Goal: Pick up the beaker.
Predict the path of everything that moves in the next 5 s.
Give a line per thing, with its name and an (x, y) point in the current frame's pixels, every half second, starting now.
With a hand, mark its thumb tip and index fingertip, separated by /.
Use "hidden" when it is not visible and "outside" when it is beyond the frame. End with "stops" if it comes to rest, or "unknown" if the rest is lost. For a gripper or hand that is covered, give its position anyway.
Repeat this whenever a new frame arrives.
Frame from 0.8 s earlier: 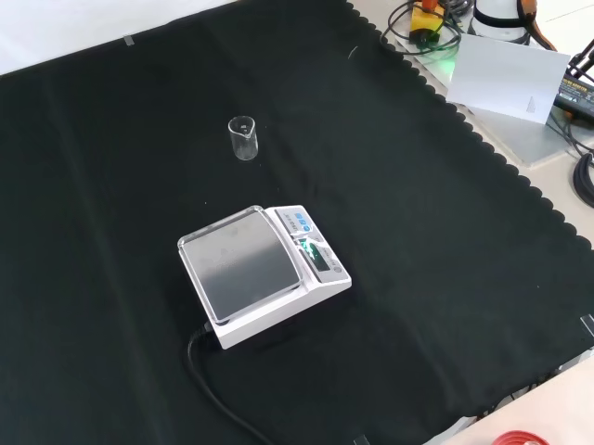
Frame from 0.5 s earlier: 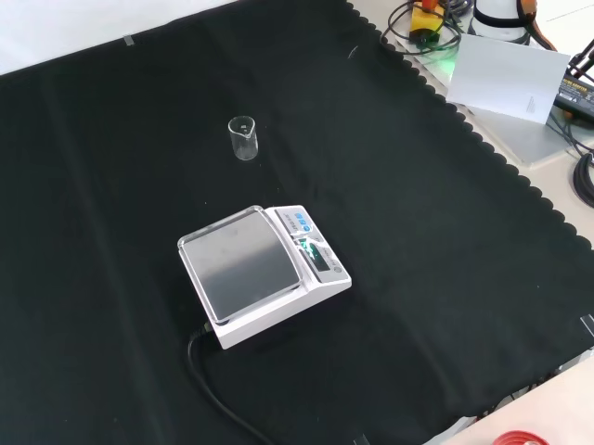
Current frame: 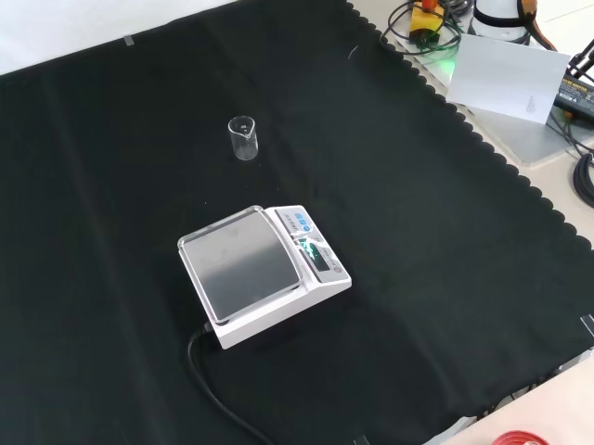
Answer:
white robot hand: outside outside (306, 20)/(254, 1) (301, 49)/(251, 34) (294, 90)/(246, 83) (290, 109)/(242, 104) (289, 116)/(240, 111) (287, 122)/(237, 118) (278, 124)/(228, 121) (276, 136)/(226, 134) (277, 146)/(227, 146)

